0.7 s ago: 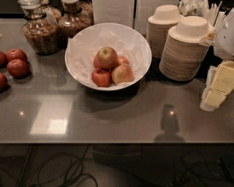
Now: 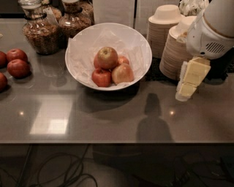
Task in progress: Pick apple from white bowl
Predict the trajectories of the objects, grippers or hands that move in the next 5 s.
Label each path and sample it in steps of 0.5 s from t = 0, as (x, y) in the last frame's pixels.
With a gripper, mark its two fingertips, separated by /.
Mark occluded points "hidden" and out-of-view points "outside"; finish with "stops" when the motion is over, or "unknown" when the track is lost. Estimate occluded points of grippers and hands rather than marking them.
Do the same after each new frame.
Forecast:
robot gripper: (181, 98)/(178, 40) (172, 93)/(170, 36) (164, 87)/(162, 32) (144, 81)/(148, 32) (128, 75)/(133, 28) (119, 77)/(125, 30) (112, 79)/(116, 32) (108, 79)/(112, 34) (106, 79)/(110, 36) (105, 77)/(109, 40) (103, 70)/(106, 48)

